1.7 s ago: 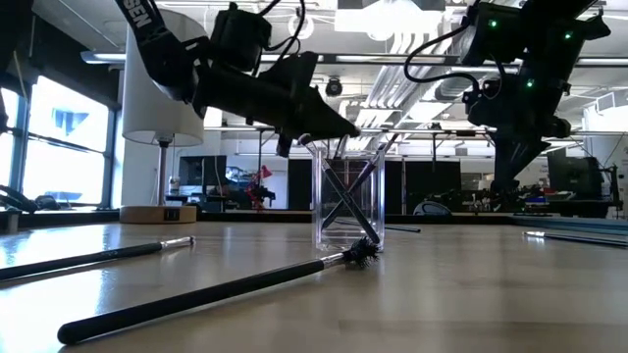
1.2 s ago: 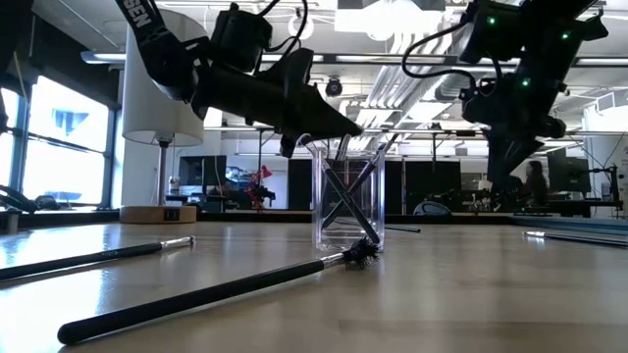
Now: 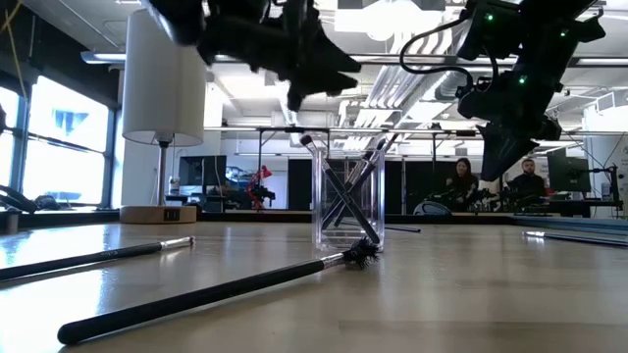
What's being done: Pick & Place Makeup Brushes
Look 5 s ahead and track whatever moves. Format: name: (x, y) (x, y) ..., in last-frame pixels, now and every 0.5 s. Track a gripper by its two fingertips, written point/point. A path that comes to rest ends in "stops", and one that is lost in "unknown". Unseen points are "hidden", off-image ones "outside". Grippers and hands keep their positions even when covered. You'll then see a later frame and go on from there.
slim black makeup brush: (577, 238) (577, 238) (577, 238) (577, 238) (577, 238) (576, 238) (571, 238) (549, 221) (431, 142) (354, 118) (343, 172)
robot's left gripper: (355, 81)/(358, 67) (265, 107)/(265, 107) (209, 57)/(209, 57) (203, 58)/(203, 58) (202, 63)/(202, 63) (202, 65)/(202, 65) (202, 65)/(202, 65) (201, 64)/(201, 64) (198, 59)/(198, 59) (198, 59)/(198, 59) (206, 66)/(202, 48)
robot's right gripper: (486, 179)/(489, 179) (464, 155)/(464, 155) (516, 143)/(517, 143) (532, 218)/(541, 218) (514, 217)/(525, 216) (522, 227)/(533, 226) (526, 240)/(534, 239) (504, 212)/(504, 212) (407, 77)/(407, 77) (341, 76)/(341, 76) (322, 88)/(328, 97)

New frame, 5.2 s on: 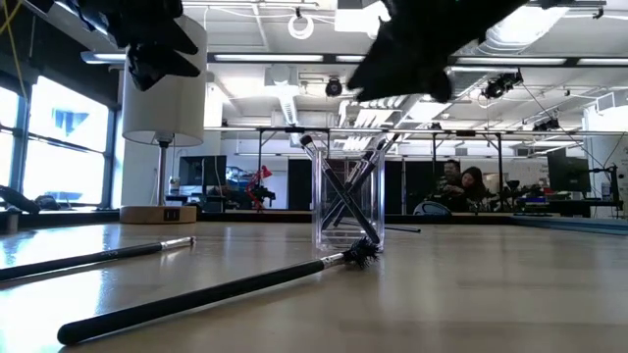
long black makeup brush: (92, 258) (92, 258) (92, 258) (92, 258) (92, 257) (122, 177) (295, 45) (361, 48) (363, 96) (361, 154) (364, 177)
robot's left gripper: (198, 72)/(197, 52) (195, 134)/(206, 120) (176, 198)/(201, 193) (172, 243)/(199, 244) (198, 248)/(200, 248) (234, 195)/(234, 195) (335, 7)/(335, 7) (376, 5)/(376, 5) (363, 51)/(363, 51) (368, 55)/(373, 51) (348, 33)/(362, 18)
robot's right gripper: (347, 86)/(356, 96) (482, 119)/(485, 124) (519, 142)/(519, 145) (525, 144)/(524, 148) (524, 143)/(523, 147) (525, 144)/(524, 147) (527, 144)/(526, 148) (525, 139)/(524, 143) (527, 137)/(526, 140) stops

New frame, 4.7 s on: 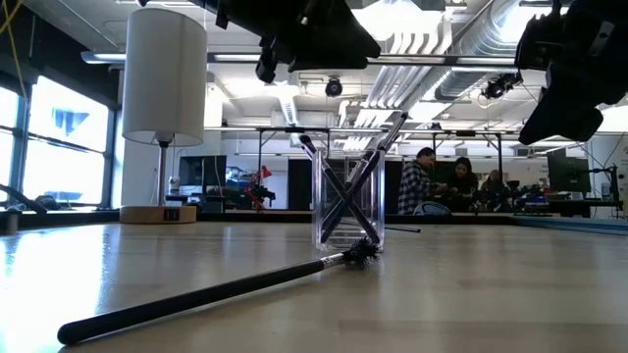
fluffy powder brush: hidden hidden hidden hidden hidden hidden (413, 87) (351, 109) (347, 148) (346, 161) (348, 173)
robot's left gripper: (364, 62)/(376, 52) (298, 32)/(305, 24) (194, 61)/(194, 61) (159, 72)/(159, 71) (154, 74)/(154, 74) (156, 75)/(156, 75) (178, 62)/(178, 62) (188, 63)/(188, 63) stops
robot's right gripper: (525, 137)/(524, 140) (520, 139)/(520, 139) (556, 146)/(556, 146) outside outside (578, 189)/(580, 189) (400, 47)/(400, 47) (346, 72)/(346, 72) (334, 122)/(335, 124) (340, 81)/(343, 94) (346, 109)/(348, 123)

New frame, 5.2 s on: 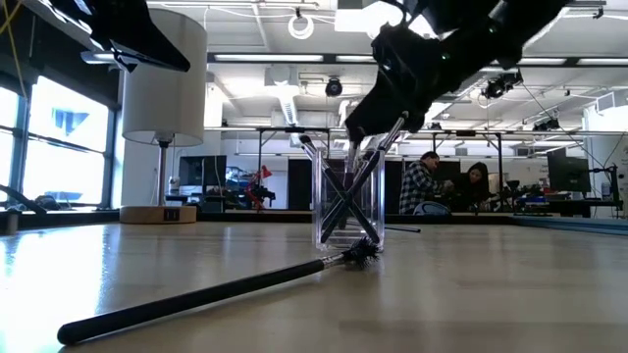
thin fine-tipped makeup brush: (375, 227) (375, 227) (375, 227) (375, 227) (377, 227) (407, 209) (429, 168) (385, 115) (334, 109) (340, 173) (348, 230)
robot's left gripper: (189, 64)/(189, 64) (189, 64)/(189, 64) (189, 64)/(189, 64) (189, 64)/(189, 64) (188, 69)/(188, 69) (184, 73)/(184, 72) (174, 80)/(173, 80) (174, 80)/(174, 80) (173, 78)/(172, 77) (191, 101)/(188, 92) (254, 81)/(260, 66)
robot's right gripper: (347, 122)/(351, 132) (336, 87)/(345, 93) (368, 158)/(374, 160) (370, 206)/(376, 207) (372, 229)/(380, 228) (390, 231)/(391, 231) (426, 162)/(426, 162) (385, 33)/(385, 33) (331, 53)/(331, 53) (334, 97)/(335, 98) (376, 86)/(374, 100)

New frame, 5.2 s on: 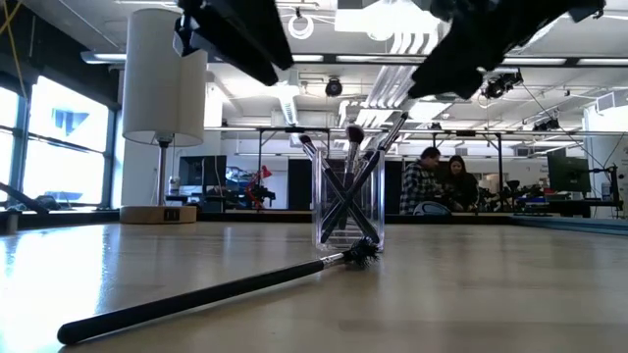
black spiky spoolie brush: (220, 291) (220, 291) (219, 292) (218, 294) (250, 91) (257, 6) (341, 25) (342, 84) (342, 143) (347, 161) (353, 168)
robot's left gripper: (275, 83)/(289, 69) (342, 134)/(377, 119) (335, 236)/(368, 234) (335, 286)/(347, 286) (365, 115)/(369, 114) outside outside (345, 18)/(345, 16) (356, 56)/(362, 44) (334, 52)/(350, 26) (231, 77)/(231, 76)
robot's right gripper: (413, 79)/(409, 93) (474, 74)/(469, 85) (482, 71)/(476, 83) (484, 70)/(478, 83) (491, 78)/(484, 89) (495, 83)/(488, 95) (497, 81)/(491, 94) (496, 82)/(490, 94) (481, 87)/(480, 97) (458, 72)/(462, 84) (406, 53)/(412, 66)

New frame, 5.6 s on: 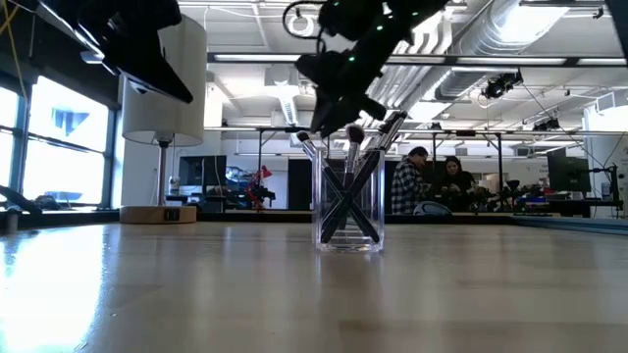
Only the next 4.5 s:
thin fine-tipped makeup brush: (348, 230) (348, 230) (348, 230) (348, 230) (348, 230) (365, 227) (444, 232) (483, 239) (506, 242) (510, 241)
robot's left gripper: (191, 97)/(191, 97) (183, 108)/(183, 108) (179, 114)/(179, 114) (178, 115)/(178, 115) (177, 115)/(177, 115) (176, 114)/(176, 114) (182, 108)/(182, 108) stops
robot's right gripper: (315, 128)/(323, 132) (337, 183)/(345, 183) (344, 214)/(352, 216) (341, 214)/(349, 215) (353, 235)/(360, 234) (386, 240)/(386, 240) (457, 233)/(457, 233) (511, 246)/(511, 246) (523, 246)/(527, 247) (493, 206)/(510, 212)

